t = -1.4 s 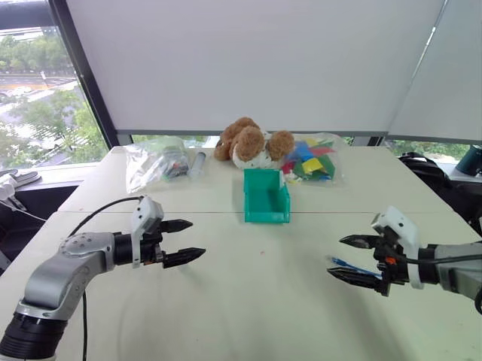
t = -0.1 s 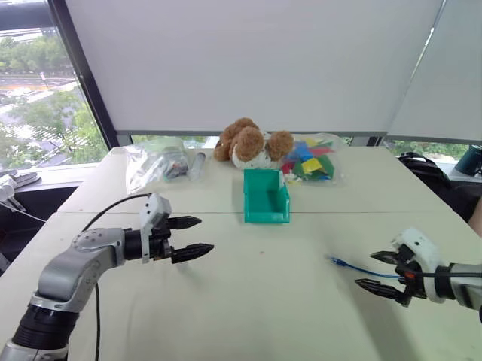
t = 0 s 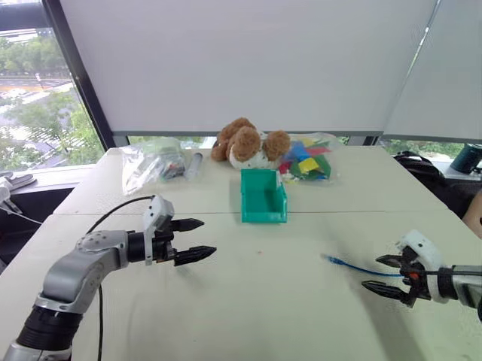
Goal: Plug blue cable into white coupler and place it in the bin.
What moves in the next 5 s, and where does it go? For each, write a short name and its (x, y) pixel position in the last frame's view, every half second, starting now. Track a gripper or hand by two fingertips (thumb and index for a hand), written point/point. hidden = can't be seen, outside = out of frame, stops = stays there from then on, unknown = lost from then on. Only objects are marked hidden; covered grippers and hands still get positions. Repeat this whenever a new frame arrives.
blue network cable: (379, 274) (352, 272) (324, 271) (294, 281) (286, 284) (282, 287) (284, 282) (295, 236) (297, 220) (303, 213) (302, 200)
left gripper: (204, 223)/(217, 249) (206, 222)/(219, 248) (208, 221)/(221, 247) (217, 230)/(226, 258) (233, 253)/(235, 285) (243, 270)/(240, 303) (241, 275)/(240, 286) (253, 239)/(254, 245) (256, 229)/(257, 236) (256, 230)/(257, 237) (218, 221)/(225, 242)
right gripper: (376, 259)/(361, 284) (344, 263)/(335, 279) (311, 267)/(309, 274) (284, 274)/(283, 285) (287, 269)/(286, 297) (292, 263)/(288, 301) (289, 261)/(280, 297) (277, 246)/(261, 257) (259, 228)/(251, 231) (260, 227)/(255, 230) (261, 225)/(258, 229)
human hand: outside outside outside outside outside (457, 211)/(452, 211) (465, 215)/(460, 217) outside outside outside outside

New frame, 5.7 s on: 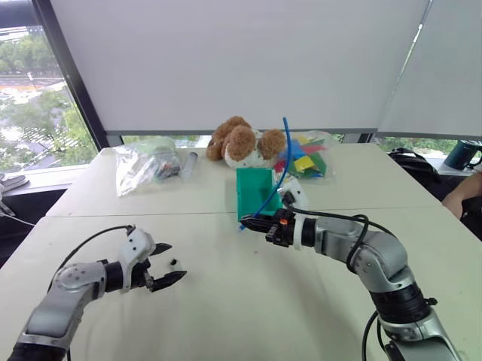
blue network cable: (280, 180) (282, 183) (278, 196) (264, 217) (255, 229) (246, 240) (236, 247) (230, 246) (225, 245) (226, 250) (231, 247)
white coupler: (175, 265) (186, 265) (220, 269) (249, 275) (252, 275) (253, 275) (250, 277) (245, 280) (240, 282) (240, 284) (241, 287)
left gripper: (172, 246)/(187, 272) (187, 259)/(199, 276) (223, 265)/(228, 276) (252, 271)/(255, 285) (255, 271)/(258, 285) (255, 271)/(258, 285) (253, 273)/(256, 286) (247, 276)/(250, 289) (243, 278)/(246, 292) (243, 280)/(246, 293) (245, 281)/(248, 297)
right gripper: (241, 217)/(240, 221) (244, 220)/(243, 223) (249, 234)/(248, 238) (249, 254)/(249, 260) (245, 261)/(247, 267) (246, 262)/(247, 268) (242, 265)/(244, 271) (236, 268)/(239, 274) (232, 269)/(234, 275) (231, 271)/(234, 277) (234, 274)/(236, 280)
human hand: (459, 216)/(453, 214) (457, 212)/(450, 209) (455, 209)/(448, 206) (460, 215)/(453, 211) (474, 228)/(467, 224) outside outside outside outside outside (443, 222)/(436, 219)

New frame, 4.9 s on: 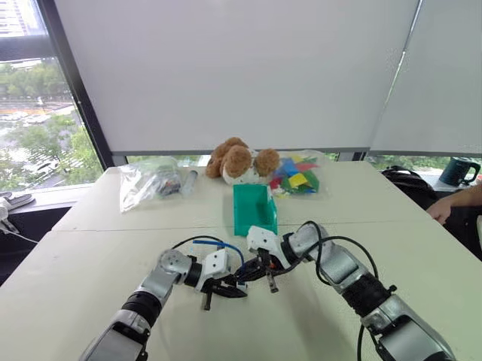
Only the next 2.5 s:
blue network cable: (232, 247) (228, 248) (266, 190) (266, 150) (250, 157) (252, 161)
white coupler: (242, 287) (240, 289) (248, 245) (251, 201) stops
left gripper: (245, 282)/(248, 295) (245, 275)/(250, 305) (212, 246)/(219, 275) (203, 237)/(216, 261) (203, 236)/(217, 259) (202, 231)/(215, 255)
right gripper: (234, 274)/(236, 280) (233, 275)/(234, 281) (249, 229)/(250, 233) (255, 182)/(252, 187) (268, 164)/(257, 176) (300, 159)/(284, 177)
human hand: (443, 223)/(436, 220) (441, 218)/(435, 216) (453, 205)/(446, 202) (459, 211)/(453, 206) outside outside

